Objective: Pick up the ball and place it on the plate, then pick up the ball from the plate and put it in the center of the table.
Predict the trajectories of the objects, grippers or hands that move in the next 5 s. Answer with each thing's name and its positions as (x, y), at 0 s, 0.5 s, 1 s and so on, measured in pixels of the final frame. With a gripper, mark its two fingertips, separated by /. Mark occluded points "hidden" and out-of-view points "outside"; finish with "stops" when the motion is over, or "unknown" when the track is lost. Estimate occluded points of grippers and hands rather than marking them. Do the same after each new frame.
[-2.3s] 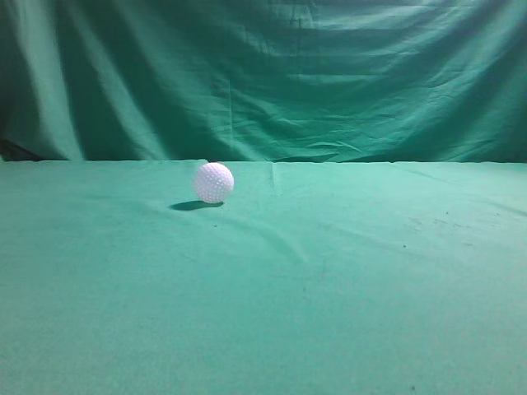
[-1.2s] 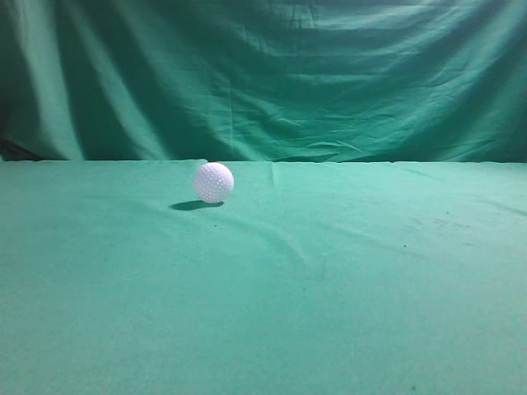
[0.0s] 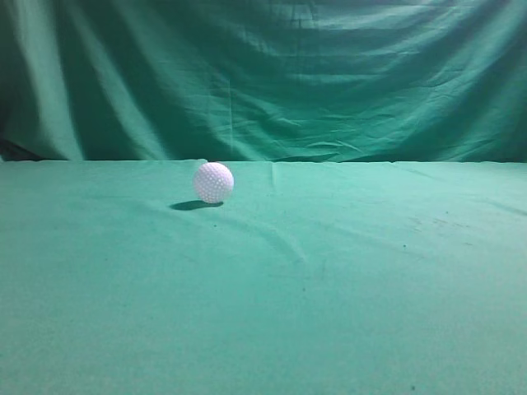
white dimpled ball: (213, 183) (213, 183) (213, 183) (213, 183) (213, 182) (206, 181) (189, 160) (134, 104) (45, 60) hidden hidden
left gripper: outside outside (128, 86)/(145, 81) (154, 113)/(187, 108) (182, 155)/(235, 153) (182, 184)/(227, 188) (181, 175)/(211, 176) (123, 121)/(158, 119) (33, 79)/(73, 77) outside outside

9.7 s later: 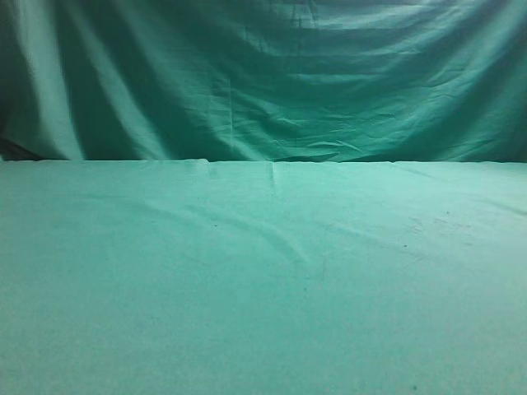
white dimpled ball: hidden hidden hidden hidden hidden (525, 208) (521, 184) (390, 84) (253, 122) (208, 173) (199, 178)
right gripper: outside outside outside outside outside (498, 224)/(525, 224) (489, 212)/(525, 212) (364, 108)/(410, 109) (234, 143)/(278, 142) (189, 193)/(233, 191) (182, 151)/(232, 151)

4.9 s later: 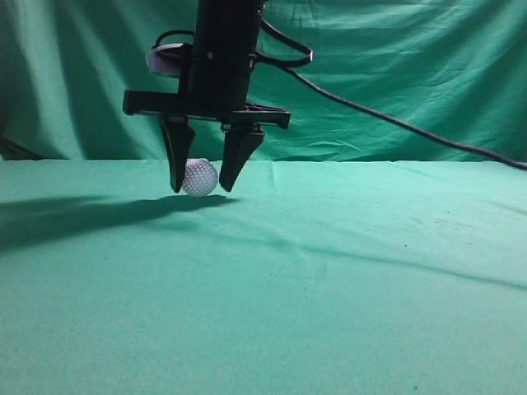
right gripper: (176, 192)/(227, 190) (197, 58)/(244, 60) outside outside outside outside outside outside outside outside outside

